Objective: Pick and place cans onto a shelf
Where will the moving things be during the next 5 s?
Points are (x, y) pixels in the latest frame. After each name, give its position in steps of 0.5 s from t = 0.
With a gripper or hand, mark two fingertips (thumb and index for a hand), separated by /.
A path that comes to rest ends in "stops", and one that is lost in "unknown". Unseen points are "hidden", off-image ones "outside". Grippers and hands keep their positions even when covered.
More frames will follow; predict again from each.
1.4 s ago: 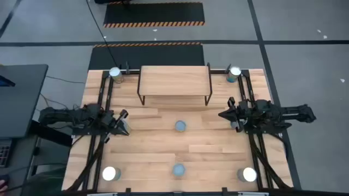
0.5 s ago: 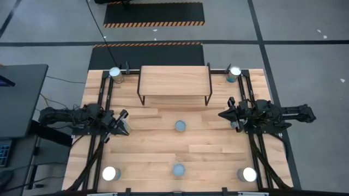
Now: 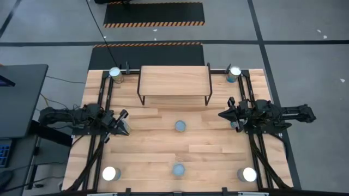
robot's right gripper: (218, 114)/(218, 114) (218, 114)/(218, 114) (218, 114)/(218, 114) (218, 111)/(218, 111) (223, 96)/(223, 96) (217, 101)/(217, 100) (188, 123)/(188, 114) (173, 141)/(172, 131) (175, 145)/(176, 132) (178, 133)/(182, 120) (176, 128)/(184, 118)

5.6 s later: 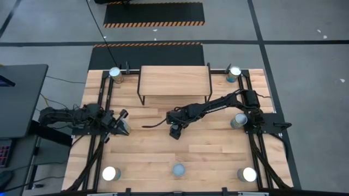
short can with yellow label: (179, 127) hidden (173, 132) (173, 132) (174, 131) (174, 131) (174, 118) (174, 97) (173, 85) stops
robot's right gripper: (173, 133)/(179, 122) (173, 125)/(178, 119) (173, 126)/(176, 121) (177, 132)/(181, 127) (175, 130)/(178, 127) (176, 127)/(176, 126) (170, 118)/(170, 117) (171, 80)/(171, 80) stops

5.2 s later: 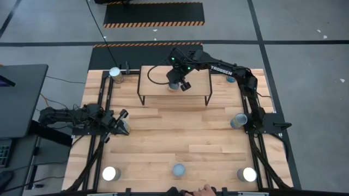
robot's right gripper: (171, 82)/(170, 80) (170, 81)/(170, 79) (168, 114)/(167, 113) (166, 161)/(165, 155) (179, 175)/(178, 164) (181, 178)/(175, 163) (184, 177)/(175, 163) (181, 175)/(172, 162) (178, 177)/(170, 164) (178, 175)/(171, 162) (175, 169)/(170, 156)

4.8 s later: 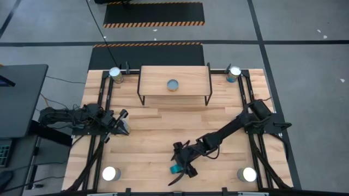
short can with teal label: (176, 169) (174, 169) (172, 163) (168, 160) (167, 145) stops
robot's right gripper: (177, 173)/(171, 161) (179, 175)/(172, 164) (174, 168)/(169, 158) (168, 158)/(168, 154) (167, 144)/(170, 142) (166, 143)/(170, 139) (171, 145)/(173, 137) (176, 157)/(177, 146) (170, 158)/(168, 145) (166, 160)/(165, 144) (163, 149)/(165, 134)

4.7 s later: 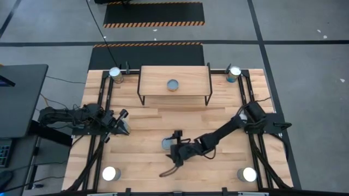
short can with teal label: (167, 144) (167, 143) (167, 142) (167, 141) (168, 121) (171, 86) (172, 72) stops
robot's right gripper: (166, 154)/(165, 139) (163, 150)/(165, 136) (166, 149)/(167, 135) (165, 146)/(167, 135) (165, 136)/(164, 124) (169, 86)/(170, 75) (170, 72)/(170, 62) (172, 76)/(172, 68) (173, 78)/(172, 69) (175, 77)/(174, 66) (181, 74)/(181, 63)

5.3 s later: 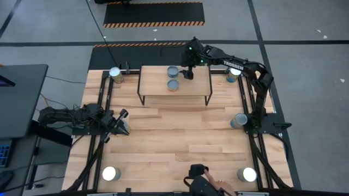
hand on the right: (203, 183)/(205, 170) (195, 193)/(200, 185) (194, 193)/(198, 184) (193, 193)/(197, 184) (193, 193)/(198, 184) (193, 193)/(197, 184) (194, 195)/(197, 189) outside outside outside outside
robot's right gripper: (179, 72)/(180, 61) (175, 78)/(175, 65) (170, 83)/(170, 71) (173, 83)/(173, 72) (174, 84)/(175, 72) (173, 83)/(174, 72) (172, 81)/(172, 69) (172, 93)/(171, 79) (176, 119)/(174, 106) (182, 141)/(182, 129) (202, 154)/(206, 143)

